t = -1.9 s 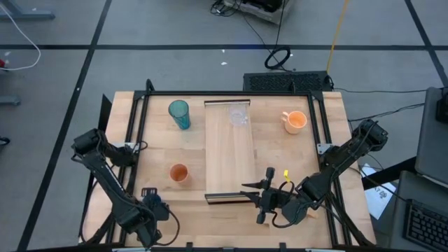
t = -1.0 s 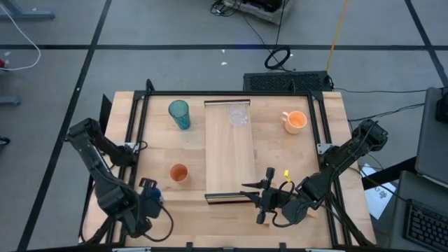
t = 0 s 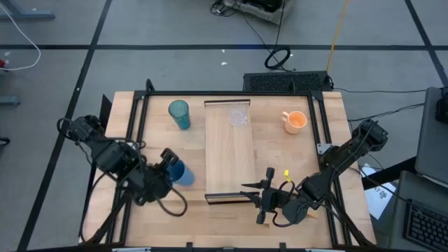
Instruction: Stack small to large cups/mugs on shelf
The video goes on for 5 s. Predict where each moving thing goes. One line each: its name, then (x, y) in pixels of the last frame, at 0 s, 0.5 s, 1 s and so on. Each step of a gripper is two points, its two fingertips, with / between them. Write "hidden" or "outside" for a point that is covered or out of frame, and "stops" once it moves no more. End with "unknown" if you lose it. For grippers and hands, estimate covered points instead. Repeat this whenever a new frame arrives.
blue plastic cup: (181, 173) (188, 165) (192, 170) (194, 172) (195, 170) (195, 169) (199, 168) (207, 167) (207, 167) stops
robot's left gripper: (171, 180)/(171, 180) (181, 167)/(181, 167) (181, 178)/(181, 178) (183, 176)/(183, 176) (185, 177)/(185, 177) (185, 177)/(185, 177) (190, 179)/(190, 179) (199, 180)/(199, 180) (197, 174)/(197, 174) stops
robot's right gripper: (240, 191)/(242, 185) (240, 191)/(242, 185) (241, 191)/(242, 185) (241, 191)/(242, 185) (241, 191)/(242, 185) (241, 191)/(242, 185) (237, 185)/(239, 179) (226, 173)/(231, 161) (218, 176)/(221, 156) (214, 180)/(215, 160) (211, 181)/(211, 164)

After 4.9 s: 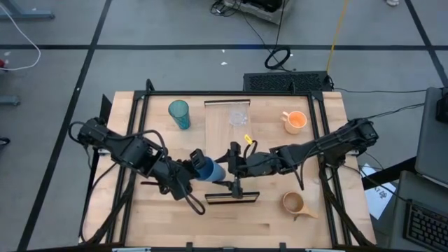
blue plastic cup: (209, 169) (210, 170) (211, 170) (214, 172) (225, 177) (236, 173) (247, 168) (250, 168) (250, 169) (248, 168) (246, 167)
robot's left gripper: (199, 175)/(199, 175) (200, 175)/(200, 175) (200, 175)/(200, 175) (205, 171)/(199, 179) (191, 155)/(189, 169) (185, 145)/(187, 158) (188, 147)/(191, 160) (190, 147)/(193, 159) (190, 147)/(193, 160) stops
robot's right gripper: (212, 181)/(212, 163) (210, 185)/(210, 165) (210, 182)/(210, 166) (214, 184)/(213, 167) (225, 191)/(223, 174) (235, 186)/(232, 169) (244, 177)/(242, 161) (246, 179)/(242, 164) (246, 180)/(241, 166) stops

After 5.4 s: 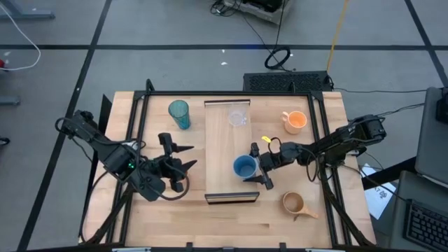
robot's right gripper: (242, 179)/(237, 165) (243, 181)/(237, 166) (244, 181)/(237, 164) (240, 181)/(232, 163) (237, 182)/(229, 163) (236, 181)/(226, 161) (248, 177)/(239, 155) (253, 170)/(251, 147) (258, 158)/(261, 135) (263, 158)/(268, 139) (271, 165)/(277, 147)

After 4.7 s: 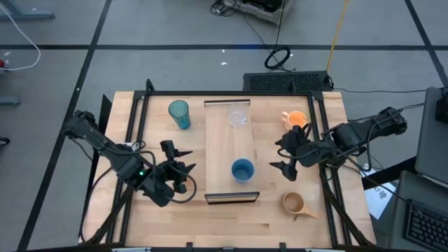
robot's left gripper: (193, 151)/(195, 163) (191, 151)/(194, 162) (193, 159)/(195, 171) (195, 161)/(196, 173) (195, 162)/(195, 175) (190, 158)/(191, 170) (186, 155)/(187, 167) (188, 153)/(189, 165) (189, 149)/(190, 161) stops
robot's right gripper: (269, 163)/(275, 145) (273, 167)/(280, 149) (274, 170)/(284, 154) (277, 165)/(290, 152) (282, 151)/(296, 140) (284, 137)/(298, 126) (283, 153)/(297, 142) (283, 182)/(297, 170) (285, 211)/(300, 199) (282, 214)/(295, 200) (282, 212)/(292, 200)

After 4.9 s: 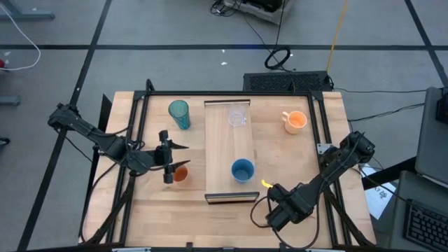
blue plastic cup: (242, 170) (242, 170) (242, 170) (236, 163) (232, 158) (232, 158) (232, 158) (232, 158) (233, 163) (235, 167) (235, 168)
robot's left gripper: (189, 148)/(190, 160) (189, 148)/(190, 160) (189, 148)/(190, 160) (189, 148)/(190, 160) (189, 150)/(190, 162) (190, 148)/(191, 161) (213, 141)/(215, 150) (225, 140)/(226, 146) (227, 150)/(227, 156) (228, 154)/(228, 160) (216, 149)/(216, 155)
robot's right gripper: (282, 212)/(293, 200) (282, 212)/(291, 201) (287, 203)/(298, 194) (286, 169)/(295, 159) (285, 144)/(294, 134) (288, 131)/(297, 122) (291, 131)/(299, 121) (292, 129)/(301, 120) (292, 129)/(301, 120) (292, 129)/(301, 120) (288, 128)/(297, 119)

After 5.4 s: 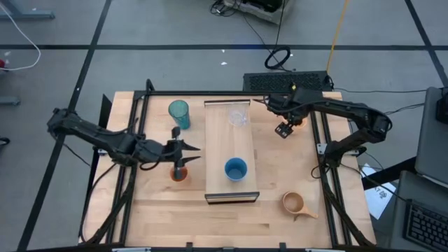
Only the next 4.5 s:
peach mug: (295, 122) (295, 122) (295, 122) (296, 123) (298, 124) (294, 124) hidden (262, 125) (258, 127) (254, 128)
robot's left gripper: (200, 150)/(200, 156) (196, 154)/(196, 161) (195, 153)/(195, 160) (194, 153)/(194, 160) (194, 155)/(194, 161) (193, 155)/(194, 161) (193, 155)/(194, 161) (196, 157)/(196, 163) (215, 164)/(215, 170) (224, 167)/(224, 173)
robot's right gripper: (290, 128)/(298, 118) (292, 132)/(300, 123) (292, 130)/(297, 124) (294, 128)/(295, 126) (296, 130)/(296, 130) (288, 131)/(288, 131) (283, 135)/(283, 135) (274, 137)/(274, 137) (263, 139)/(263, 139) (260, 141)/(260, 141)

